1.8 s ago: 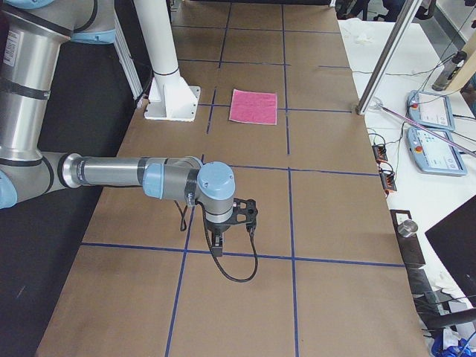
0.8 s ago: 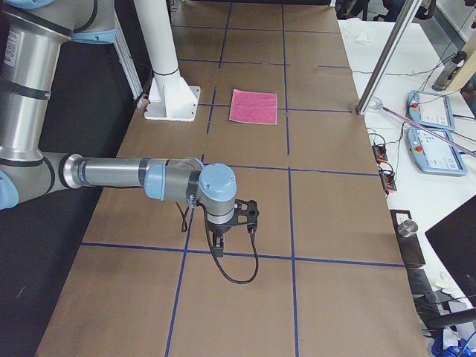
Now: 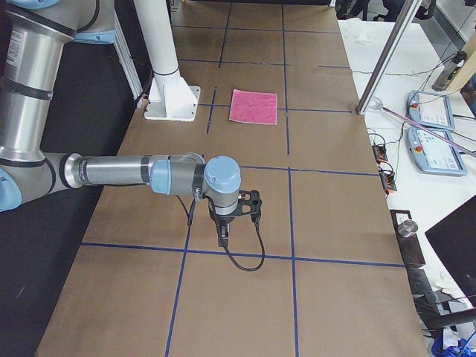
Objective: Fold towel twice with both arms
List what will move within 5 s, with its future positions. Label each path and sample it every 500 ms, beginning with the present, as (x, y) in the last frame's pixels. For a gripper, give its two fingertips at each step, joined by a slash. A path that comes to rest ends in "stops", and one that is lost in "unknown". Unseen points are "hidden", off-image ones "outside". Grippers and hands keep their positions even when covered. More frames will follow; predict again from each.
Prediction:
robot's left gripper: outside outside (263, 6)/(260, 10) (263, 21)/(263, 26) (260, 42)/(262, 47) (251, 62)/(255, 68) (245, 70)/(250, 76) stops
robot's right gripper: (224, 212)/(224, 238) (234, 193)/(236, 217) (246, 167)/(246, 188) (249, 139)/(245, 157) (246, 121)/(239, 136) (234, 110)/(226, 123) (233, 110)/(223, 122) (234, 113)/(225, 123) (234, 115)/(226, 124) (233, 117)/(227, 123) (232, 118)/(232, 118)

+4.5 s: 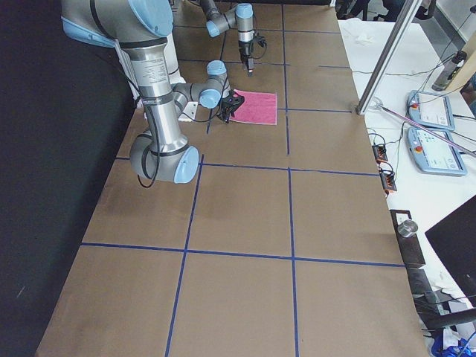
robot's left gripper: (245, 72)/(249, 78) (244, 73)/(248, 78) (234, 77)/(240, 83) (226, 84)/(231, 91) (229, 87)/(234, 92) (231, 88)/(235, 92) (231, 89)/(235, 93) (232, 90)/(234, 93) (233, 91)/(233, 91) (233, 91)/(233, 91) (232, 87)/(232, 87)
robot's right gripper: (233, 117)/(227, 123) (232, 118)/(232, 118) (233, 117)/(233, 117) (233, 118)/(233, 118) (233, 118)/(233, 118) (233, 118)/(233, 118) (233, 119)/(233, 119) (233, 119)/(233, 119) (233, 119)/(233, 119) (233, 117)/(233, 117) (227, 113)/(227, 113)

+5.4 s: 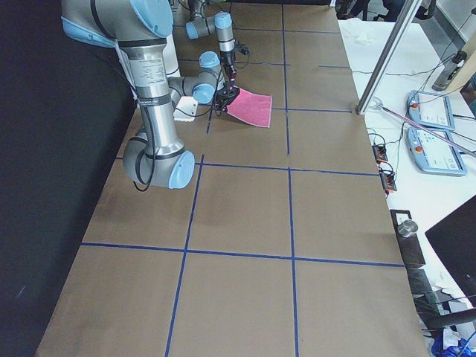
pink and grey towel: (249, 107) (253, 108) (257, 108) (260, 109) (262, 110) stops
robot's left gripper: (233, 86)/(233, 86) (247, 86)/(247, 86) (259, 87)/(260, 87) (263, 90)/(263, 90) (264, 90)/(264, 90) (265, 91)/(268, 92) (263, 87)/(269, 90) (249, 92)/(258, 95) (246, 94)/(255, 97) (247, 95)/(255, 98) (250, 98)/(252, 99)
robot's right gripper: (227, 111)/(227, 111) (238, 113)/(238, 113) (250, 116)/(250, 116) (264, 117)/(264, 117) (272, 119)/(272, 119) (274, 120)/(273, 121) (275, 108)/(265, 118) (273, 104)/(261, 116) stops

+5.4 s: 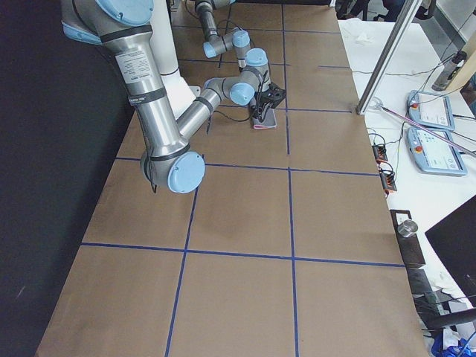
robot's left gripper: (251, 98)/(251, 98) (258, 93)/(258, 93) (268, 84)/(268, 84) (258, 93)/(258, 93) (254, 100)/(254, 100) (259, 114)/(259, 114) (255, 110)/(259, 114) (249, 93)/(252, 96) (256, 79)/(256, 83) (266, 56)/(264, 61) (273, 27)/(269, 33)
robot's right gripper: (273, 107)/(261, 120) (273, 107)/(261, 120) (273, 107)/(261, 119) (273, 107)/(261, 119) (273, 106)/(261, 119) (273, 107)/(261, 119) (274, 104)/(261, 117) (278, 106)/(265, 119) (277, 123)/(266, 138) (270, 144)/(263, 161) (263, 174)/(262, 194)

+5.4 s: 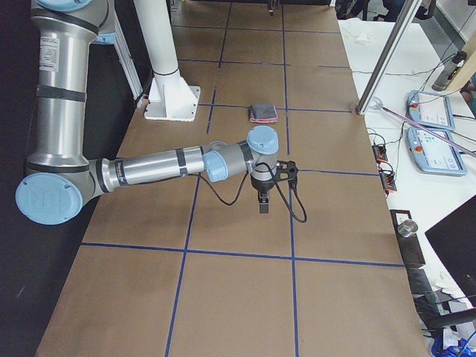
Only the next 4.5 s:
robot's left gripper: (276, 5)/(271, 12) outside outside outside outside outside outside outside stops
robot's right gripper: (262, 196)/(264, 218) (256, 211)/(258, 234) (254, 216)/(255, 240) (248, 218)/(251, 243) (247, 218)/(250, 243) (250, 216)/(253, 241) (251, 215)/(255, 240) stops

